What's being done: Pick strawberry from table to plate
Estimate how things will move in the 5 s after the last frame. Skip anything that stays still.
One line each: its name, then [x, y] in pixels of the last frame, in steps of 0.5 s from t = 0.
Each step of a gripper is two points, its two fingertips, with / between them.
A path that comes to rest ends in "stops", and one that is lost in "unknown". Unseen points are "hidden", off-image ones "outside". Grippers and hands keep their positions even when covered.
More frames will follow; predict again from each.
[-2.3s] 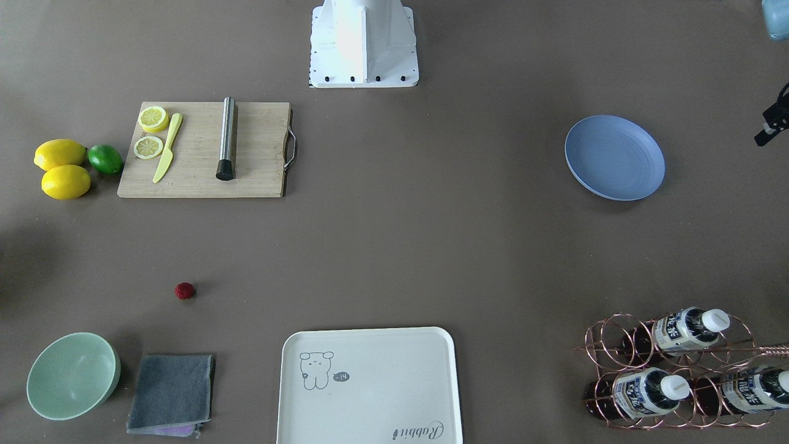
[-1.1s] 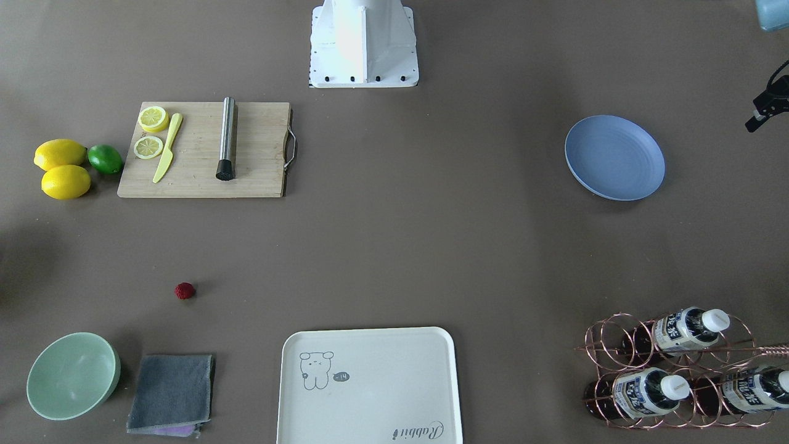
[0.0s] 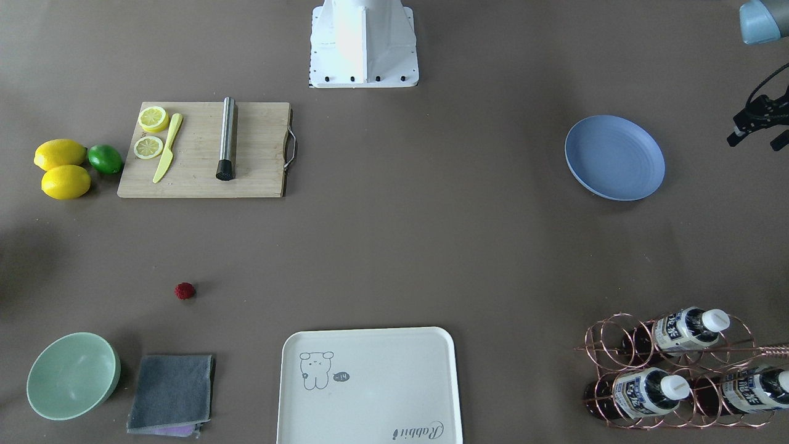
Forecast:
blue plate: [614, 158] [614, 158] [614, 158] [614, 158] [612, 160] [596, 168] [533, 177] [470, 185] [426, 187] [405, 181] [384, 176]
robot's left gripper: [773, 148]/[732, 143] [716, 170]/[681, 167] [684, 174]/[655, 171] [671, 173]/[647, 170] [661, 172]/[646, 170] [642, 175]/[638, 174] [596, 185]/[594, 185] [522, 183]/[521, 183] [458, 173]/[456, 173] [427, 161]/[425, 161] [424, 158]/[419, 158]
robot's right gripper: outside outside outside outside outside outside [37, 208]/outside [103, 244]/[50, 257] [170, 271]/[123, 281] [192, 282]/[146, 291] [203, 288]/[158, 297]

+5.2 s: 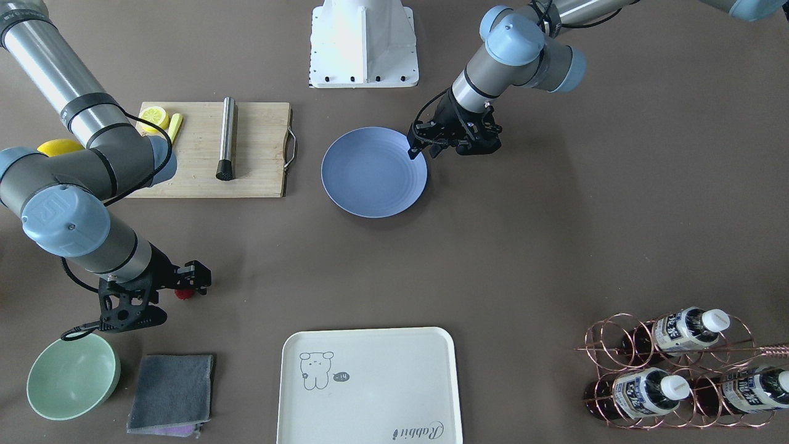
red strawberry: [185, 291] [192, 287] [200, 284] [210, 277] [284, 217] [350, 165] [371, 164] [374, 167] stops
robot's left gripper: [430, 155]/[412, 156] [439, 151]/[406, 152] [441, 149]/[408, 150] [457, 149]/[424, 150] [541, 167]/[505, 166] [617, 176]/[580, 171] [630, 175]/[593, 170] [631, 174]/[594, 169] [637, 170]/[601, 164] [681, 173]/[640, 164] [758, 167]/[710, 157]
robot's right gripper: [203, 290]/[160, 298] [201, 288]/[167, 294] [197, 288]/[180, 291] [223, 275]/[206, 278] [296, 213]/[280, 214] [361, 164]/[346, 166] [381, 164]/[366, 166] [384, 166]/[362, 169] [360, 168]/[316, 174] [209, 197]/[157, 210] [29, 197]/outside

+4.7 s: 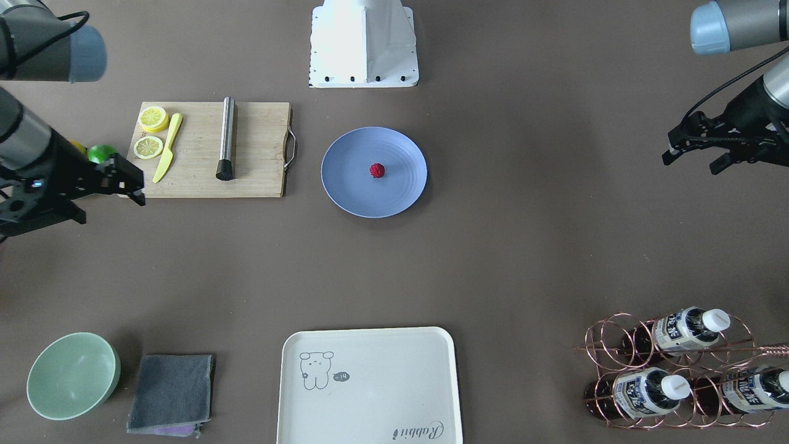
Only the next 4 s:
robot's left gripper: [711, 171]/[667, 162] outside/[740, 151] outside/[774, 147] outside outside outside outside stops
robot's right gripper: [136, 202]/[83, 219] outside outside outside outside outside outside stops

